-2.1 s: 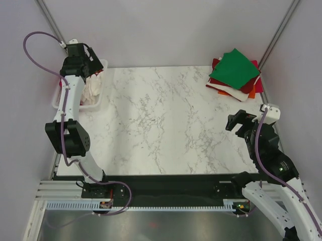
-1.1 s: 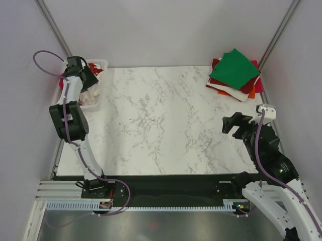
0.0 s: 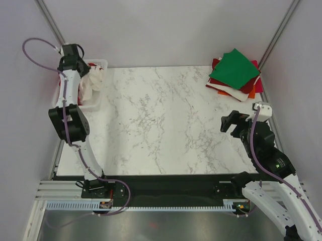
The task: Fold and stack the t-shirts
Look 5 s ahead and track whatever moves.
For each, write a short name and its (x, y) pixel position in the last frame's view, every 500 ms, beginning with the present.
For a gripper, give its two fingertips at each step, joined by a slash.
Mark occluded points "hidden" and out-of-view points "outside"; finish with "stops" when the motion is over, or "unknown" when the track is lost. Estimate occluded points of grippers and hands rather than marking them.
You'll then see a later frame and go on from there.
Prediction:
white Coca-Cola t-shirt: (89, 83) (120, 97) (140, 113) (140, 113) (140, 113) (148, 110) (159, 107) (160, 107) (160, 107) (160, 107) (162, 123)
robot's left gripper: (87, 71)/(87, 71) (39, 41)/(62, 36) (105, 125)/(119, 121) (108, 131)/(121, 127) (108, 130)/(121, 126) (108, 130)/(121, 126) (116, 133)/(129, 129) (131, 139)/(144, 136) (141, 135)/(149, 134) (145, 122)/(145, 122) (120, 101)/(120, 101)
robot's right gripper: (222, 117)/(241, 120) (222, 117)/(241, 120) (190, 125)/(206, 126) (171, 147)/(183, 146) (170, 144)/(175, 143) (184, 131)/(184, 131) (222, 120)/(222, 120) (217, 126)/(217, 126) (215, 128)/(215, 128) (218, 121)/(218, 121) (229, 111)/(229, 111)

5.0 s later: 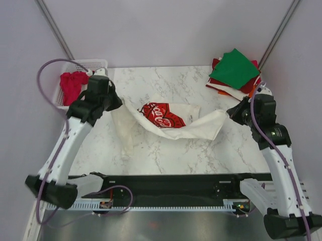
white Coca-Cola t-shirt: (162, 123) (162, 123) (162, 123) (162, 123) (162, 123) (161, 123) (158, 118) (158, 106) (187, 147) (182, 150) (176, 140)
robot's left gripper: (120, 101)/(120, 101) (118, 113)/(126, 110) (121, 116)/(127, 114) (122, 119)/(126, 117) (124, 118)/(127, 116) (126, 116)/(126, 116) (117, 90)/(117, 90) (82, 77)/(82, 77) (25, 116)/(25, 116) (85, 65)/(85, 65) (100, 87)/(110, 81)
robot's right gripper: (229, 111)/(229, 111) (223, 105)/(223, 105) (219, 107)/(219, 107) (218, 109)/(218, 109) (218, 109)/(218, 109) (217, 109)/(217, 109) (219, 95)/(219, 95) (263, 63)/(263, 63) outside (275, 41)/(275, 41) (200, 56)/(215, 61)

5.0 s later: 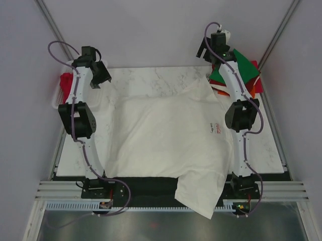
robot's left gripper: (101, 86)/(111, 81) (114, 95)/(125, 91) (111, 122)/(121, 120) (108, 129)/(119, 127) (107, 129)/(117, 127) (107, 129)/(117, 127) (107, 129)/(117, 127) (110, 130)/(119, 127) (115, 132)/(124, 130) stops
robot's right gripper: (201, 53)/(215, 58) (197, 52)/(212, 57) (188, 81)/(198, 84) (192, 83)/(201, 86) (194, 86)/(199, 88) (195, 85)/(195, 85) (173, 67)/(181, 73) (177, 64)/(189, 68) (179, 158)/(196, 155) (196, 201)/(211, 192) (195, 206)/(207, 196)

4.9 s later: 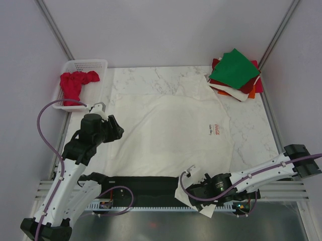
white Coca-Cola t-shirt: (176, 139) (176, 139) (175, 137) (173, 132) (172, 127) (172, 123) (172, 122) (172, 122) (172, 122) (173, 123) (175, 126)
robot's left gripper: (114, 131)/(123, 130) (113, 131)/(122, 129) (112, 138)/(121, 135) (121, 157)/(131, 153) (121, 168)/(131, 164) (120, 168)/(127, 165) (128, 172)/(135, 170) (125, 176)/(133, 172) (129, 170)/(129, 170) (135, 158)/(135, 157) (121, 158)/(121, 158)
robot's right gripper: (196, 205)/(208, 195) (201, 200)/(203, 198) (198, 190)/(198, 190) (196, 151)/(196, 151) (213, 134)/(213, 134) (216, 125)/(216, 125) (214, 124)/(214, 124) (213, 124)/(213, 124) (212, 124)/(212, 124) (209, 129)/(209, 129) (219, 147)/(219, 147)

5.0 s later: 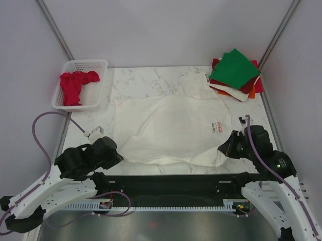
white Coca-Cola t-shirt: (175, 126) (175, 122) (176, 121) stops
robot's left gripper: (121, 158)/(122, 158) (119, 151)/(121, 151) (115, 141)/(116, 141) (117, 140)/(119, 140) (109, 132)/(122, 129) (110, 137)/(121, 133) (111, 135)/(122, 132) stops
robot's right gripper: (218, 148)/(218, 148) (218, 133)/(218, 133) (211, 119)/(211, 119) (207, 113)/(209, 113) (203, 103)/(220, 106) (203, 121)/(209, 122) (202, 123)/(203, 124) (208, 105)/(208, 105) (204, 107)/(217, 113) (202, 118)/(208, 122) (202, 120)/(202, 120)

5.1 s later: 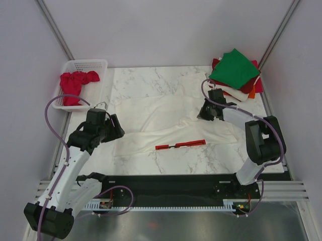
robot's left gripper: (113, 135)/(123, 132) (113, 135)/(124, 132) (115, 136)/(125, 133) (118, 137)/(128, 135) (119, 141)/(131, 138) (120, 153)/(131, 149) (123, 151)/(123, 151) (122, 147)/(122, 147) (126, 148)/(133, 144) (133, 138)/(137, 136) (130, 144)/(134, 142)
robot's right gripper: (198, 117)/(198, 117) (175, 94)/(187, 98) (213, 111)/(226, 117) (224, 127)/(234, 132) (225, 133)/(234, 139) (225, 139)/(225, 139) (228, 136)/(228, 136) (239, 141)/(239, 141) (231, 129)/(242, 142) (201, 118)/(211, 124) (201, 122)/(213, 129)

